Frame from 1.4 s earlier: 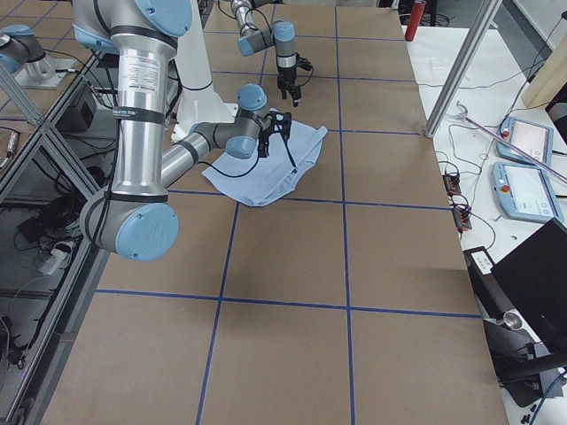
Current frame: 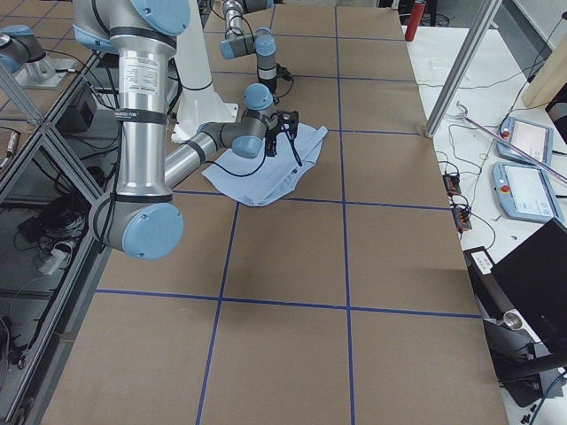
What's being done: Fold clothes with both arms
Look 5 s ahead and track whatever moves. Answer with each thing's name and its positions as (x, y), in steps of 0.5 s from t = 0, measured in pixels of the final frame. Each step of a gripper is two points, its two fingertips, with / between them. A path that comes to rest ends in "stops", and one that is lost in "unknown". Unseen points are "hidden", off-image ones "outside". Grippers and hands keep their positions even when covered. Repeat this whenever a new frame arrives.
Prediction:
light blue shirt: (267, 160) (280, 151) (294, 142) (307, 134) (316, 133) (325, 131) (331, 130) stops
robot's left gripper: (270, 112)/(271, 113) (281, 108)/(281, 108) (310, 98)/(310, 98) (339, 99)/(339, 99) (363, 108)/(363, 108) (373, 106)/(373, 106) (378, 103)/(378, 103) (380, 99)/(382, 101) (370, 89)/(375, 96) (352, 74)/(356, 81) (344, 69)/(347, 75)
robot's right gripper: (277, 132)/(275, 153) (278, 134)/(276, 155) (280, 134)/(277, 156) (283, 137)/(281, 158) (285, 136)/(282, 157) (288, 130)/(285, 151) (290, 130)/(288, 151) (290, 128)/(288, 149) (293, 123)/(293, 143) (295, 118)/(299, 135) (286, 119)/(296, 131)

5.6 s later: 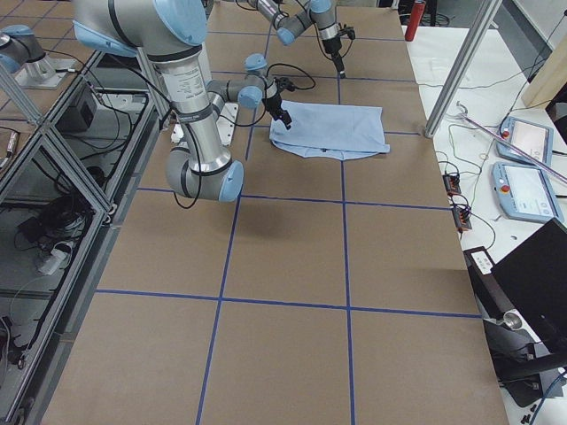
robot's right gripper: (277, 121)/(289, 129) (274, 124)/(284, 130) (272, 126)/(280, 131) (274, 129)/(279, 132) (273, 129)/(278, 131) (273, 128)/(278, 131) (275, 130)/(275, 131) (277, 130)/(277, 130) (279, 135)/(280, 135) (273, 143)/(273, 144) (275, 148)/(275, 149)

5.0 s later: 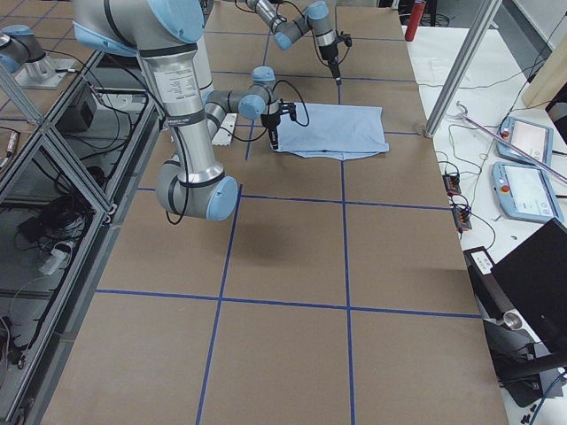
robot's left gripper: (336, 78)/(339, 85) (337, 80)/(340, 86) (337, 80)/(340, 87) (337, 80)/(340, 87) (338, 81)/(341, 87) (338, 81)/(340, 87) (338, 81)/(341, 87) (336, 83)/(339, 89) (336, 84)/(339, 90) (331, 85)/(334, 91) (310, 89)/(317, 94)
robot's right gripper: (276, 149)/(276, 149) (282, 140)/(284, 149) (285, 135)/(289, 147) (285, 140)/(289, 152) (285, 145)/(289, 156) (285, 148)/(289, 159) (287, 150)/(292, 161) (292, 157)/(297, 168) (299, 156)/(304, 168) (304, 138)/(308, 152) (298, 126)/(302, 141)

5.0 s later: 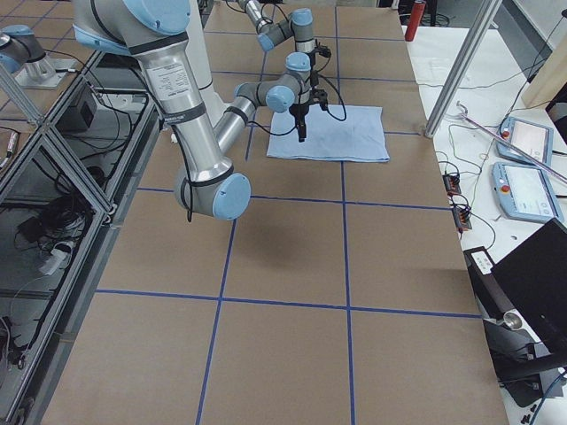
robot's left gripper: (308, 89)/(315, 94) (284, 94)/(292, 103) (279, 98)/(287, 107) (279, 99)/(286, 107) (277, 101)/(283, 108) (277, 101)/(282, 109) (278, 102)/(283, 108) (278, 102)/(283, 108) (278, 102)/(283, 109) (279, 105)/(281, 108) (280, 105)/(280, 105)

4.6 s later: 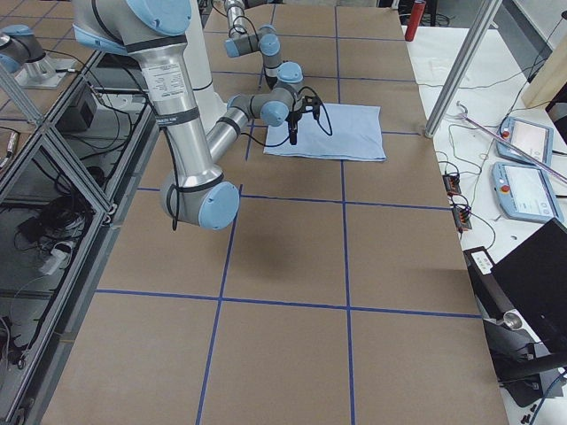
light blue shirt: (326, 131) (325, 130) (324, 130) (322, 129) (320, 128) (319, 128) (319, 128) (318, 128) (309, 126) (301, 124) (296, 122)
robot's left gripper: (280, 106)/(281, 107) (279, 104)/(280, 104) (277, 98)/(278, 99) (274, 99)/(275, 100) (272, 100)/(273, 101) (271, 101)/(271, 101) (271, 101)/(271, 101) (271, 101)/(271, 101) (271, 101)/(271, 101) (264, 96)/(264, 96) (248, 89)/(248, 89)
robot's right gripper: (293, 126)/(294, 144) (292, 127)/(292, 145) (278, 125)/(272, 141) (270, 128)/(259, 142) (271, 136)/(260, 149) (273, 137)/(262, 151) (273, 138)/(262, 151) (269, 143)/(265, 148) (268, 142)/(267, 143) (262, 132)/(261, 133) (245, 123)/(245, 124)

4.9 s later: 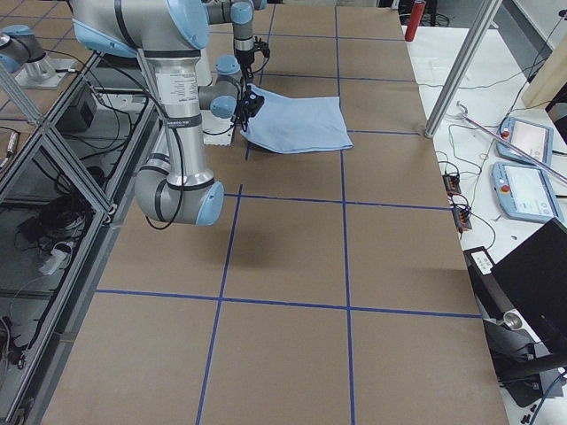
light blue shirt: (294, 122) (302, 123) (310, 124) (315, 123) (320, 124) stops
robot's left gripper: (249, 90)/(250, 90) (255, 86)/(255, 87) (284, 81)/(285, 82) (310, 83)/(310, 84) (343, 80)/(347, 85) (351, 72)/(360, 81) (350, 60)/(356, 70) (359, 18)/(359, 29) outside outside outside
robot's right gripper: (247, 124)/(247, 125) (257, 121)/(257, 121) (293, 115)/(293, 116) (317, 114)/(317, 115) (343, 121)/(343, 123) (362, 123)/(357, 136) (361, 117)/(357, 133) (367, 148)/(371, 167) (359, 216)/(368, 242) (327, 261)/(335, 292) (309, 278)/(314, 310)

